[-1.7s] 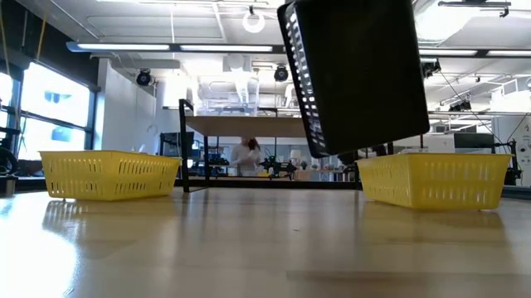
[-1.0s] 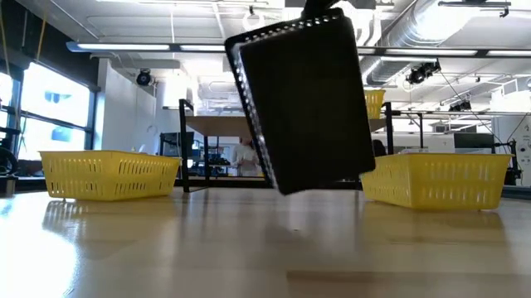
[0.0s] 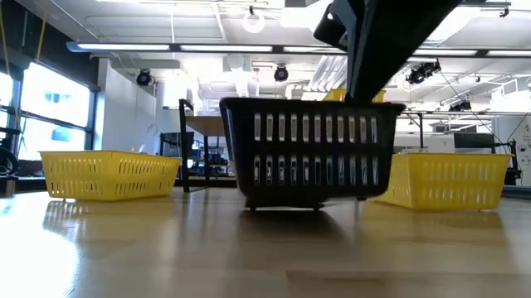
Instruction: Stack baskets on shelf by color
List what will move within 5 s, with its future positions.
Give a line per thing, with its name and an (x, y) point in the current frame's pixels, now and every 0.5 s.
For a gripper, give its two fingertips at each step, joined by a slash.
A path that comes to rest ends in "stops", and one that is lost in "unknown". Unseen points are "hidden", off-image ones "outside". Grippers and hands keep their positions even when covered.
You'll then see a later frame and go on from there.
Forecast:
black slotted basket: (309, 152) (308, 162) (312, 172) (321, 181) (320, 165) (309, 84) (305, 24) (308, 19) (305, 46) (300, 68) (295, 90)
robot's left gripper: outside outside outside outside outside outside (210, 2)/outside (208, 3)/outside (180, 18)/(186, 15) (172, 21)/(178, 18) (172, 21)/(178, 18)
robot's right gripper: (353, 114)/(353, 114) (354, 133)/(354, 133) (351, 135)/(349, 136) (349, 146)/(337, 155) (363, 196)/(362, 196) (355, 61)/(354, 61) outside (313, 15)/(313, 15) (312, 57)/(312, 57) (307, 89)/(307, 89) (305, 106)/(305, 106)

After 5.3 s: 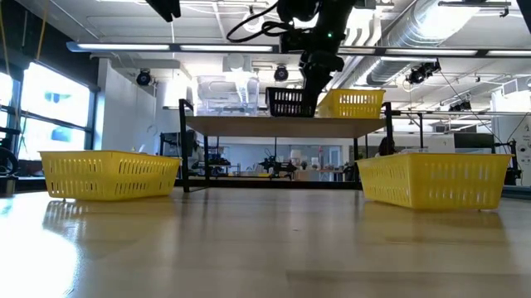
robot's left gripper: (171, 21)/(178, 18) (171, 21)/(177, 18) (164, 17)/(168, 12) outside outside outside outside outside outside outside outside
robot's right gripper: (304, 106)/(303, 106) (300, 98)/(300, 97) (311, 71)/(311, 72) (302, 42)/(302, 45) (292, 6)/(294, 10) outside outside outside outside outside outside

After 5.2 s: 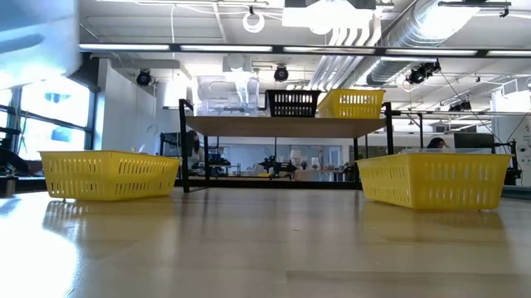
clear plastic bin: (25, 29) (126, 12) (173, 13) (195, 27) (210, 14) (217, 33) (219, 52) (218, 60) (218, 70) (218, 77) (219, 82)
robot's left gripper: outside outside (182, 0)/(182, 0) (203, 21)/(203, 21) (218, 5)/(218, 5) (224, 30)/(224, 30) (221, 51)/(221, 51) (220, 52)/(220, 52) (220, 66)/(220, 66) (219, 71)/(219, 71) (218, 73)/(218, 73)
robot's right gripper: outside outside outside/(317, 0) (313, 16)/(318, 19) (314, 19)/(319, 21) (315, 23)/(320, 25) (320, 39)/(325, 41) stops

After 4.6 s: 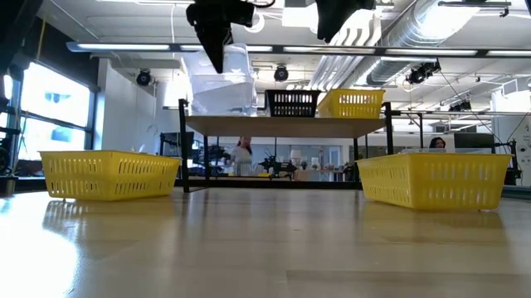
robot's left gripper: (218, 73)/(218, 73) (219, 73)/(219, 73) (220, 74)/(218, 72) (226, 47)/(225, 45) outside outside outside outside outside outside outside
robot's right gripper: (321, 39)/(326, 41) (321, 39)/(326, 41) (321, 39)/(326, 41) (321, 38)/(326, 41) (328, 17)/(330, 23) outside outside outside (450, 7)/(442, 14) (480, 41)/(469, 52) (473, 119)/(458, 126)

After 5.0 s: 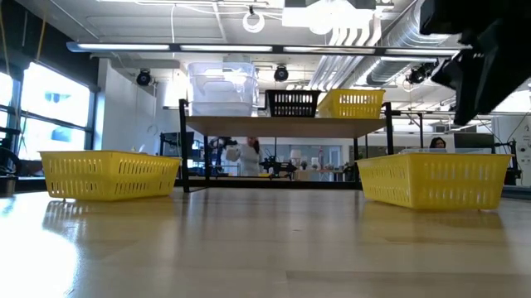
yellow slotted basket: (433, 180) (433, 180) (446, 166) (404, 95) (369, 47) (360, 30) (357, 49) (349, 66) (350, 75) (349, 82) (349, 87)
robot's left gripper: outside outside outside (223, 11)/(226, 3) (223, 23)/(226, 18) (223, 23)/(225, 18) (220, 32)/(224, 28) (217, 38)/(222, 36) stops
robot's right gripper: (473, 119)/(458, 126) (483, 181)/(465, 182) (482, 181)/(480, 182) (428, 70)/(428, 70) (388, 13)/(388, 13) (379, 7)/(379, 7) (370, 50)/(370, 50) (360, 68)/(360, 68) (362, 80)/(362, 80) (362, 82)/(362, 82) (359, 89)/(359, 89)

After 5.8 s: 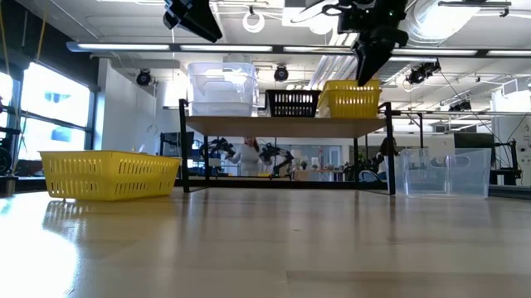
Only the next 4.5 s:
robot's left gripper: (216, 40)/(221, 38) (195, 41)/(198, 38) (141, 52)/(143, 49) (115, 92)/(120, 91) (94, 117)/(87, 116) (93, 133)/(85, 132) (103, 134)/(92, 134) (98, 152)/(85, 152) (96, 160)/(81, 161) (88, 164)/(83, 164)
robot's right gripper: (358, 85)/(356, 85) (362, 68)/(361, 69) (359, 60)/(358, 62) (353, 54)/(353, 56) stops

